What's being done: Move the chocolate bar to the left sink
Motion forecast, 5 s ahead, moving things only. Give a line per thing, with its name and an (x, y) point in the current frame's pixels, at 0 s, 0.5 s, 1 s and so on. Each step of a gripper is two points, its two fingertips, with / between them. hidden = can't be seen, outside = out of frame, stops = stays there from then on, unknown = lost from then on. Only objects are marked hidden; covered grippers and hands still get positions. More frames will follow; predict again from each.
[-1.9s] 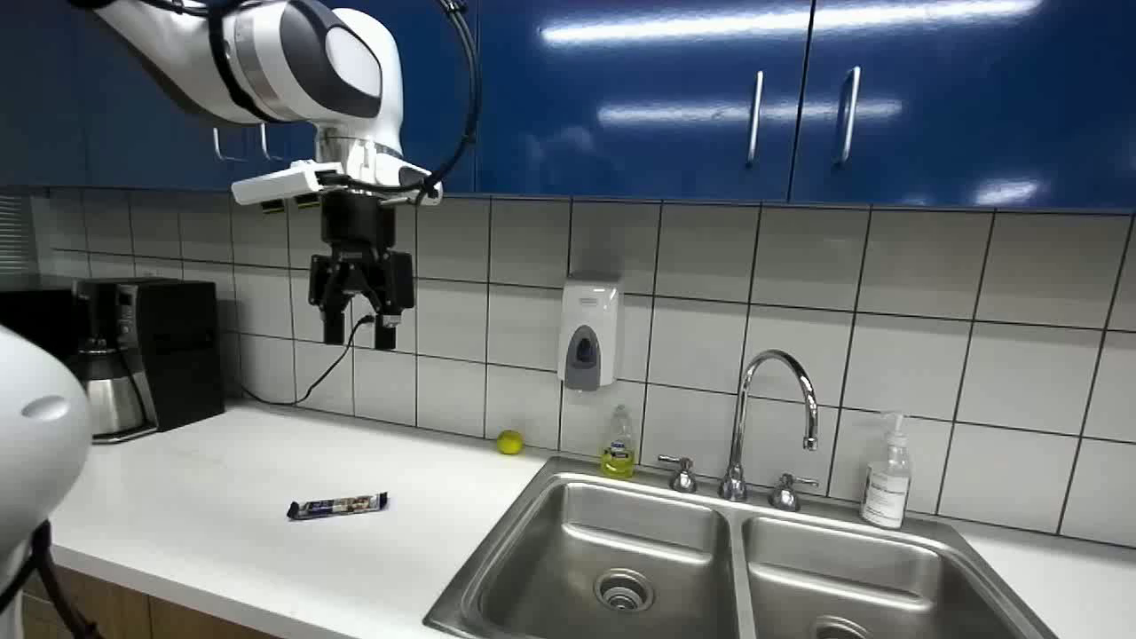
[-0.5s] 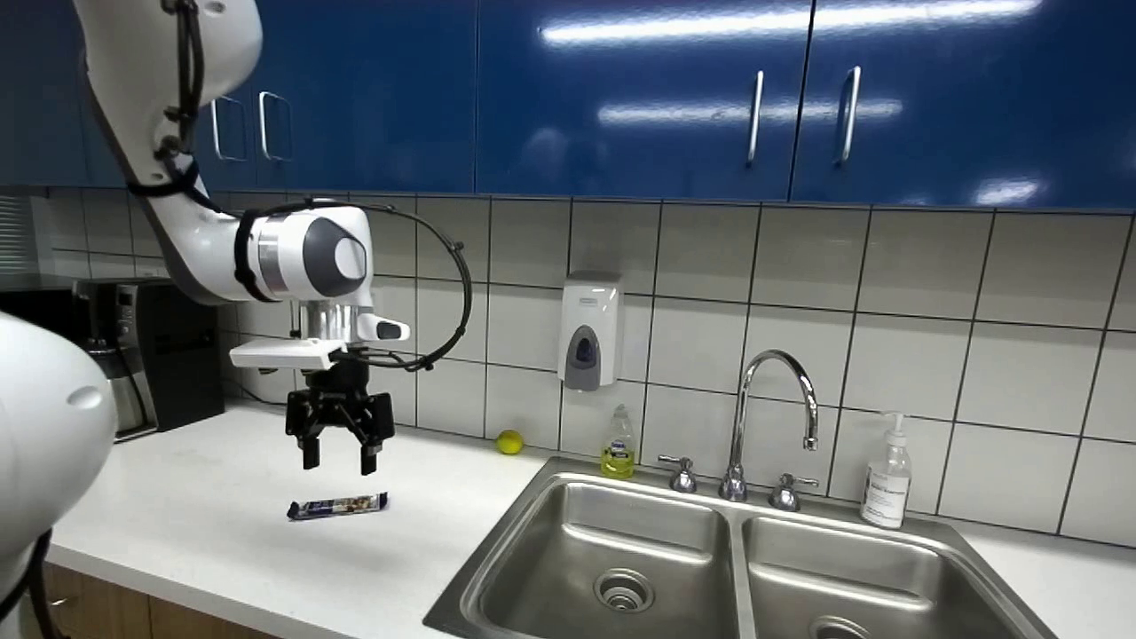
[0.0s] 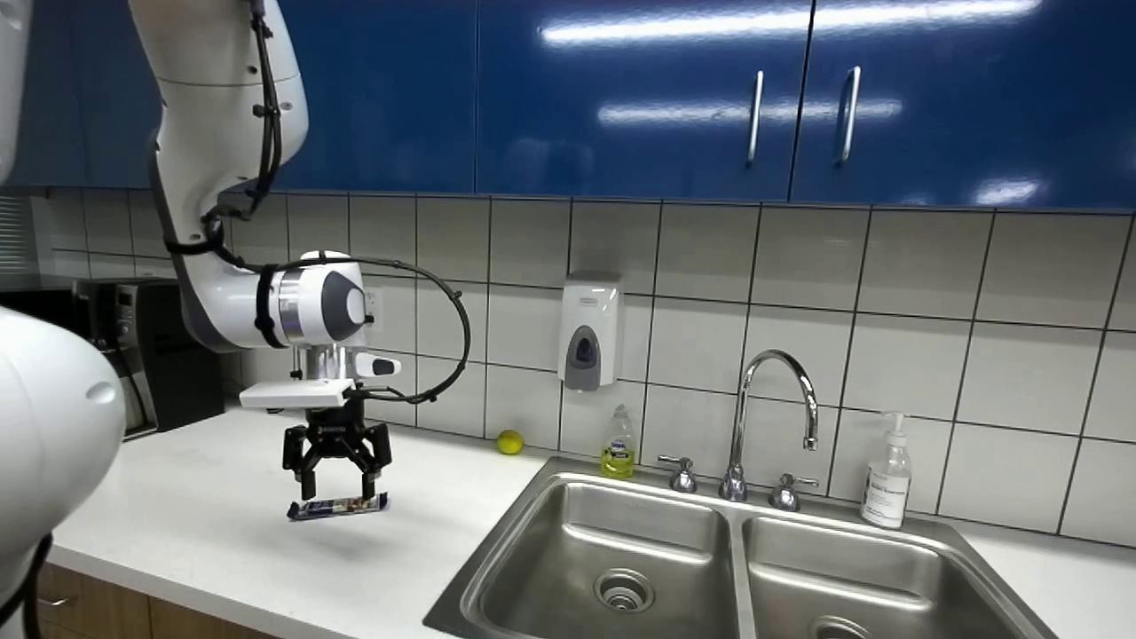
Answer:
gripper: (369, 497)/(312, 499) (365, 507)/(311, 509) (359, 509)/(306, 511) (360, 506)/(310, 509) (361, 500)/(312, 503) (362, 498)/(312, 501) (360, 500)/(311, 502) (355, 501)/(315, 495) (351, 503)/(323, 492) (351, 505)/(331, 490) (351, 506)/(337, 489)

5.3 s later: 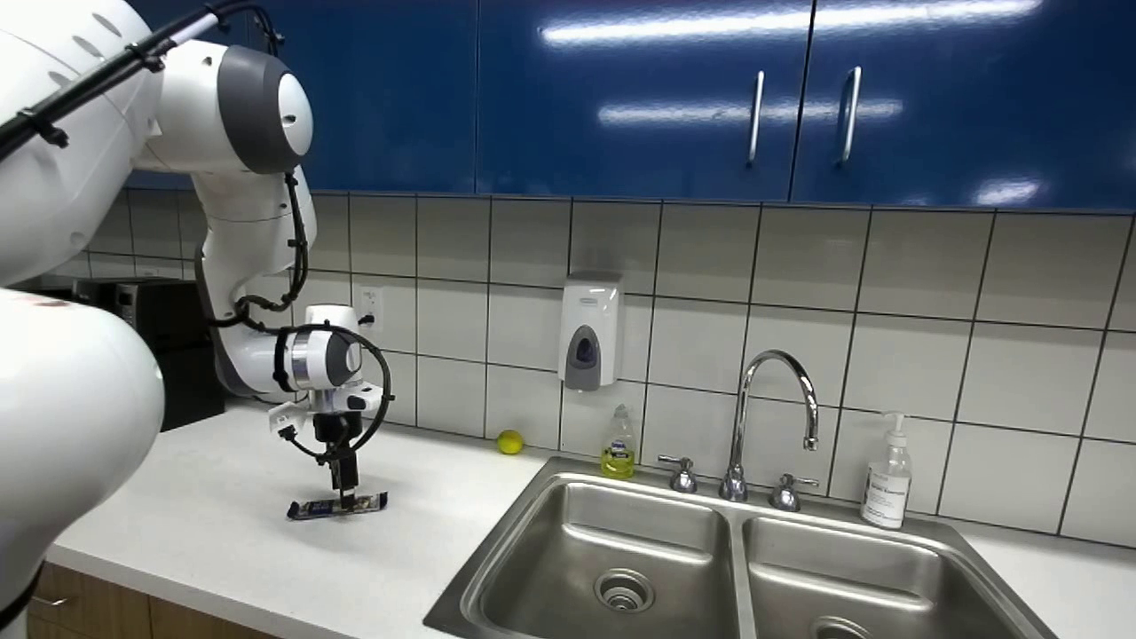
chocolate bar in blue wrapper: (337, 506) (337, 506) (337, 506) (337, 506) (337, 506) (337, 506) (335, 502) (335, 499) (327, 478) stops
gripper: (351, 506)/(338, 489) (350, 509)/(339, 491) (350, 513)/(341, 495) (352, 517)/(343, 499) (353, 516)/(344, 498) (353, 512)/(346, 498) (352, 508)/(349, 501) (351, 506)/(347, 499) (343, 482)/(339, 475) (344, 472)/(337, 466) (351, 472)/(338, 469)

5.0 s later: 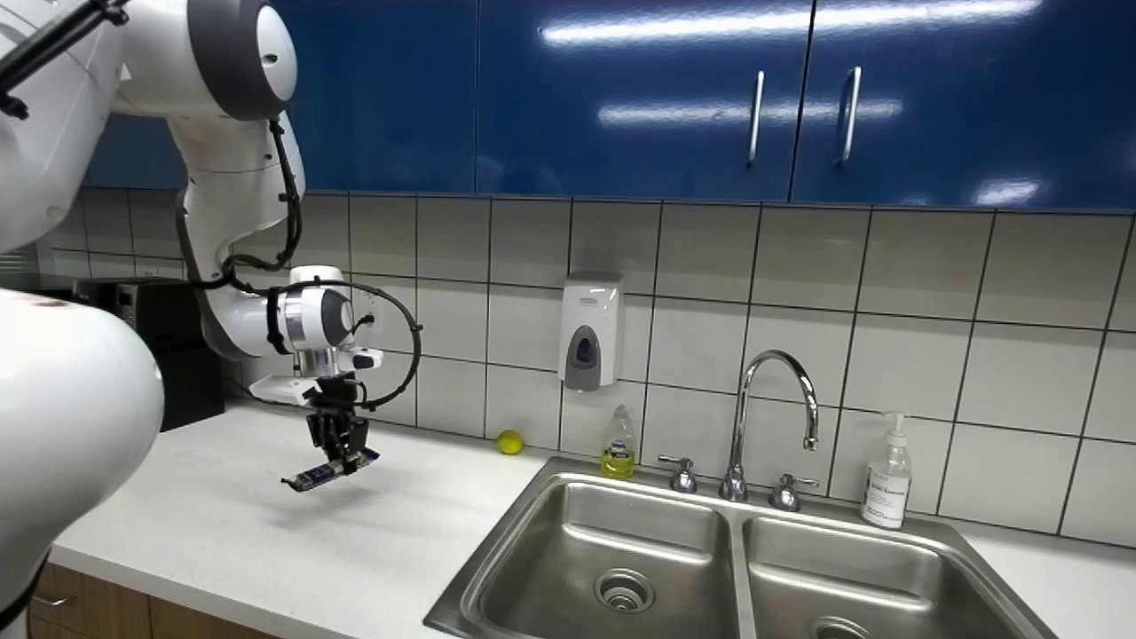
chocolate bar in blue wrapper: (330, 470) (342, 467) (380, 470) (443, 475) (511, 485) (537, 502) (559, 522) (573, 547) (588, 568) (596, 589) (596, 608)
gripper: (351, 472)/(338, 469) (362, 469)/(347, 467) (400, 472)/(385, 469) (463, 480)/(449, 476) (532, 492)/(517, 487) (566, 506)/(551, 500) (577, 530)/(562, 524) (591, 556)/(576, 549) (608, 578)/(593, 570) (615, 597)/(600, 589) (614, 616)/(599, 608)

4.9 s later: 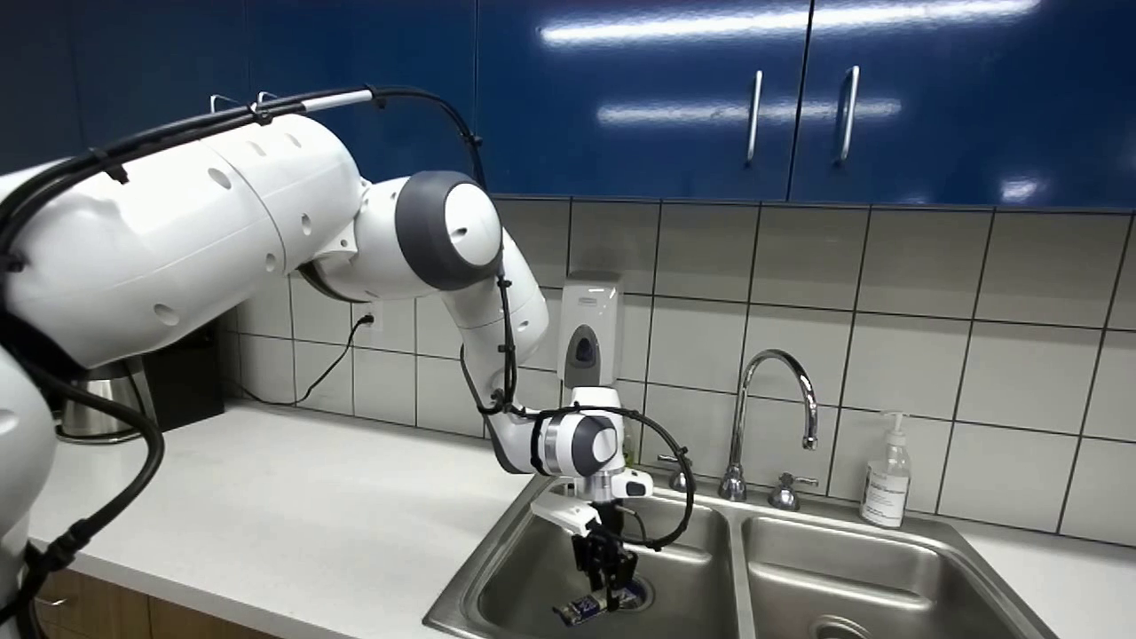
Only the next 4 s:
chocolate bar in blue wrapper: (596, 603) (595, 620) (596, 627) (602, 627) stops
gripper: (615, 610)/(600, 603) (613, 629)/(598, 621) (615, 634)/(600, 627) (626, 632)/(593, 615) (631, 594)/(595, 578) (620, 546)/(584, 533) (580, 521)/(542, 509) (494, 508)/(451, 499) (396, 512)/(346, 507)

